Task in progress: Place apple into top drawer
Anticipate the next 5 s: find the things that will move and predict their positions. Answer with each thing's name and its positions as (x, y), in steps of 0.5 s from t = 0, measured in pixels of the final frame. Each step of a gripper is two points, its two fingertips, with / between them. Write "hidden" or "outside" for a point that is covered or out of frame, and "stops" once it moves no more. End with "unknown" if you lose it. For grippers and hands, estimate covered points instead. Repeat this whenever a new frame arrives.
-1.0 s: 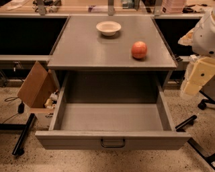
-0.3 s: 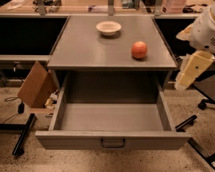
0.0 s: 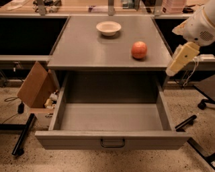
red apple: (139, 50) (139, 50) (139, 50) (139, 50) (139, 50) (139, 50) (139, 51) (139, 54) (137, 55) (132, 62) (125, 76)
robot gripper with yellow fingers: (169, 73)/(173, 31) (155, 62)/(163, 31) (147, 59)/(156, 34) (141, 58)/(149, 38) (135, 58)/(142, 42) (135, 56)/(140, 45) (136, 58)/(139, 47) (136, 61)/(138, 49) (134, 62)/(137, 50) (129, 70)/(132, 57) (123, 83)/(124, 71)

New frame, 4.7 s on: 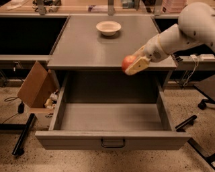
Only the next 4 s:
red apple: (131, 65) (122, 81) (113, 92) (104, 100) (98, 103) (95, 104) (94, 104) (95, 104) (95, 106)
robot gripper with yellow fingers: (128, 73)/(130, 60) (120, 89)/(122, 76) (111, 99)/(113, 87) (102, 106)/(103, 95) (95, 110)/(97, 98) (92, 111)/(94, 99) (91, 111)/(93, 99) (92, 111)/(96, 98) (94, 114)/(100, 96)

